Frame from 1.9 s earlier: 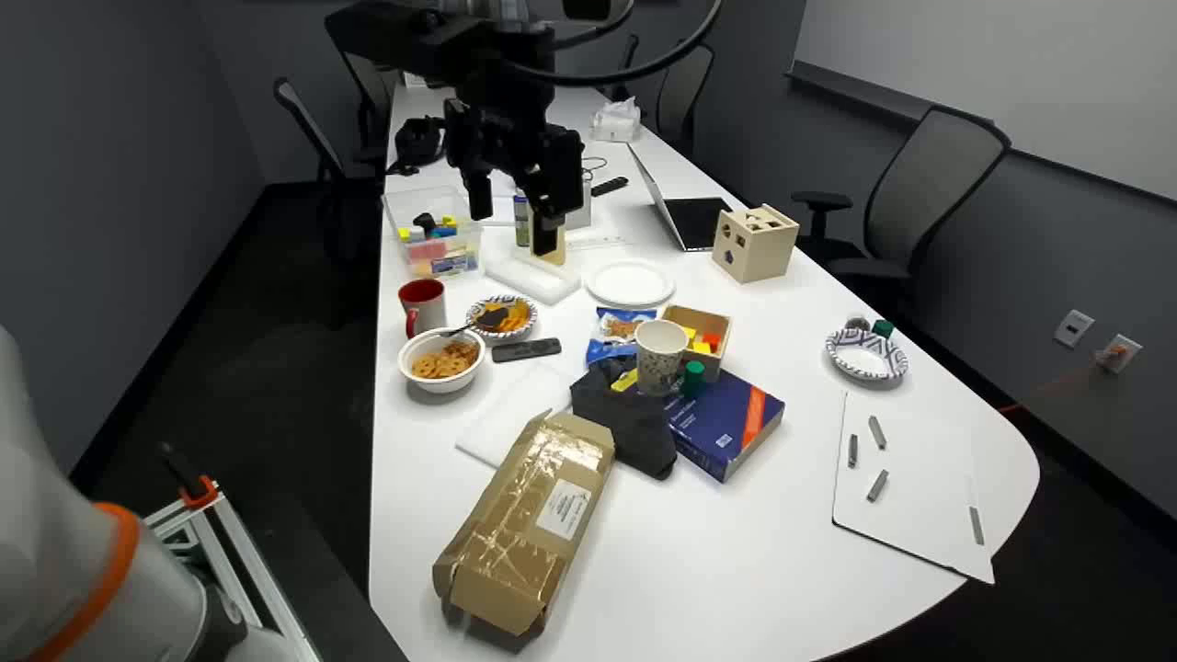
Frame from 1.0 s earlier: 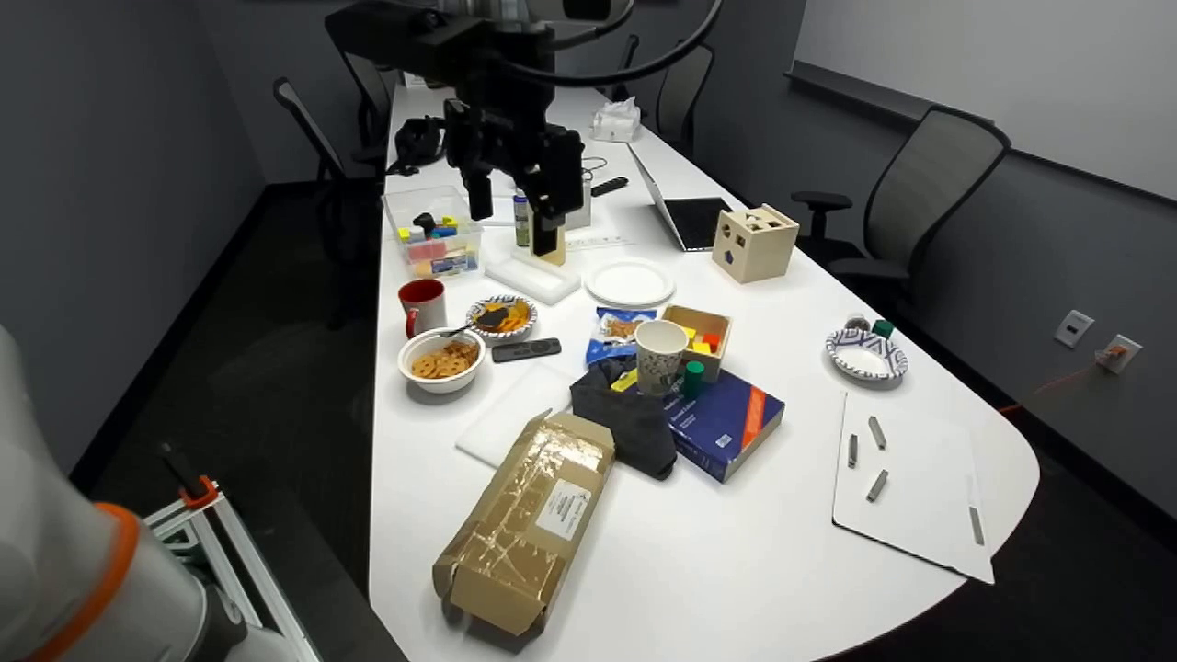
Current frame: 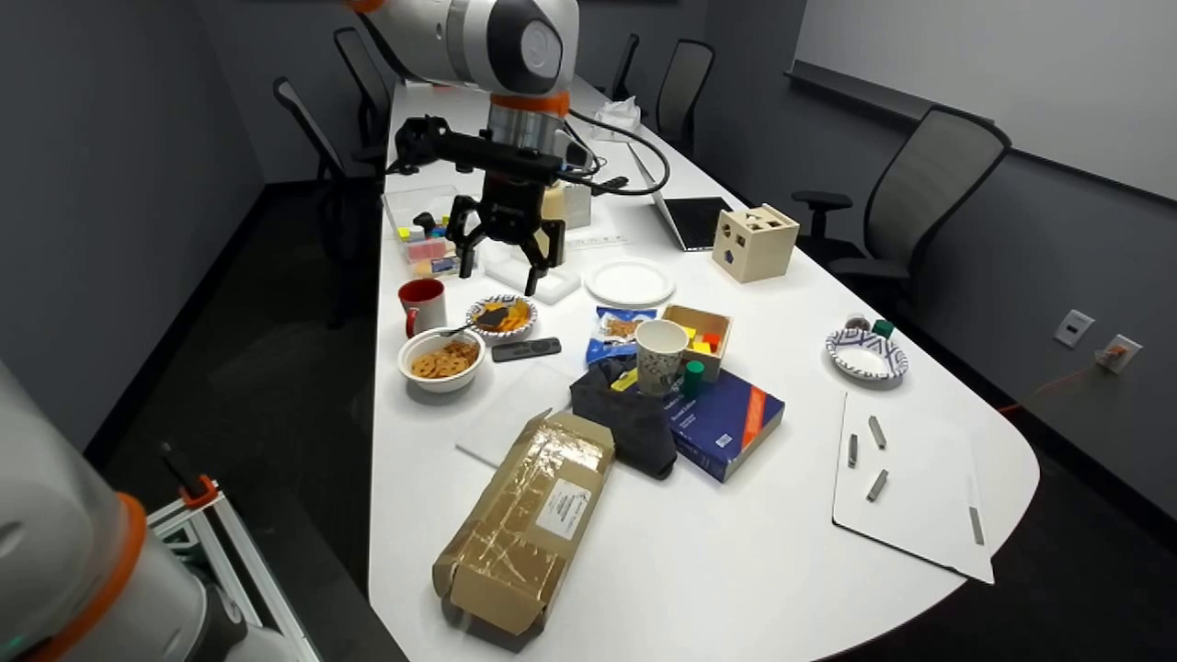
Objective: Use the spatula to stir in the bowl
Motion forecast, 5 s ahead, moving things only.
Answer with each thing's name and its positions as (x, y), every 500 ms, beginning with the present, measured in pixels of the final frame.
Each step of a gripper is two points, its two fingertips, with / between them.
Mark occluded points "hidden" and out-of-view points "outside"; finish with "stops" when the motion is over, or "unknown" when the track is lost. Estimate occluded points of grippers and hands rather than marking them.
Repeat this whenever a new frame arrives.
gripper: (529, 296)/(470, 281) (516, 305)/(460, 303) (499, 303)/(446, 301) (477, 312)/(426, 303) (478, 312)/(427, 303) (455, 306)/(402, 302) (433, 308)/(385, 312) (457, 319)/(416, 329) (476, 329)/(437, 343) stops

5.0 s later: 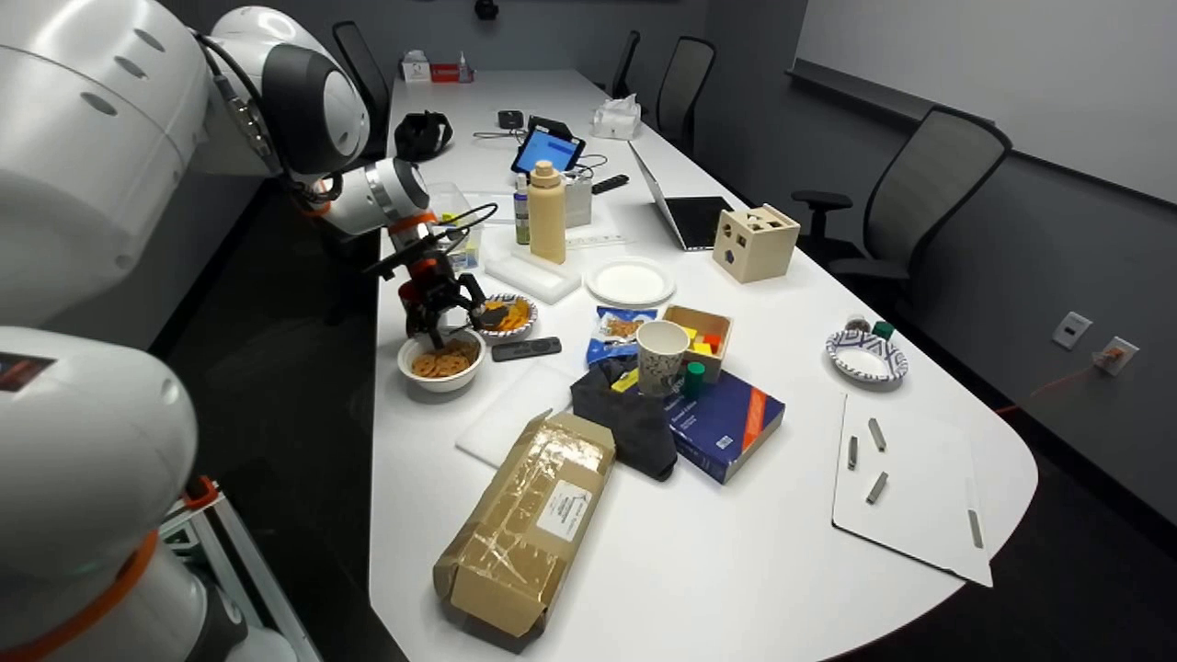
grey spatula: (478, 322) (480, 321) (481, 318) (478, 312) (466, 300) (467, 300) (475, 306) (472, 305) (467, 302) (469, 306) (469, 313)
patterned paper bowl of orange snacks: (504, 316) (504, 316) (501, 315) (497, 313) (497, 313) (494, 310) (490, 307) (484, 305) (478, 302) (478, 302) (482, 311)
gripper: (481, 328)/(445, 346) (474, 333)/(455, 342) (464, 334)/(462, 335) (464, 331)/(462, 332) (449, 303)/(447, 304) (454, 311)/(452, 311) (473, 323)/(471, 323) (465, 314)/(463, 314) (467, 311)/(465, 311) (471, 318)/(469, 318) (466, 322)/(464, 322)

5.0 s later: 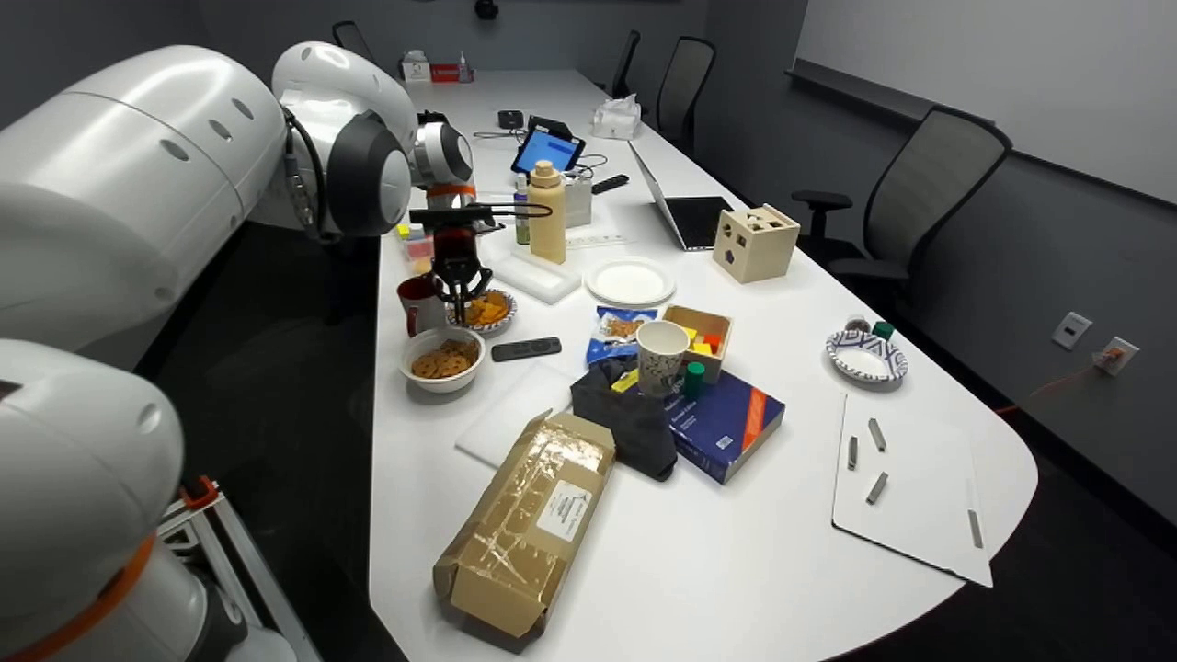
patterned paper bowl of orange snacks: (482, 311) (488, 313) (493, 314) (493, 314) (494, 319) (496, 323) (500, 324) (498, 316) (500, 318) (505, 321) (509, 324)

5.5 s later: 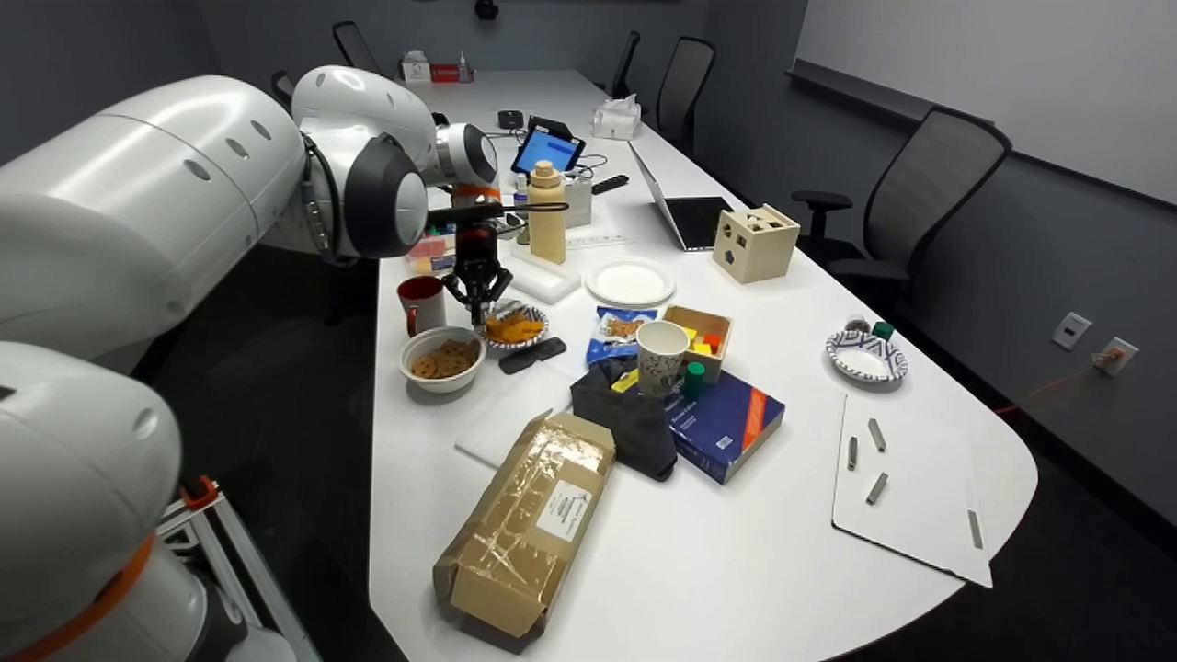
grey spatula: (491, 320) (492, 323) (494, 325) (496, 327) (503, 328) (513, 330) (515, 324) (516, 317) (512, 312) (504, 307) (497, 304)
gripper: (482, 323)/(480, 324) (483, 327)/(481, 327) (484, 339)/(482, 339) (484, 336)/(482, 336) (498, 338)/(497, 338) (517, 342)/(515, 342) (531, 339)/(529, 340) (528, 330)/(526, 331) (499, 324)/(497, 325) (477, 323)/(476, 324) (473, 326)/(471, 326)

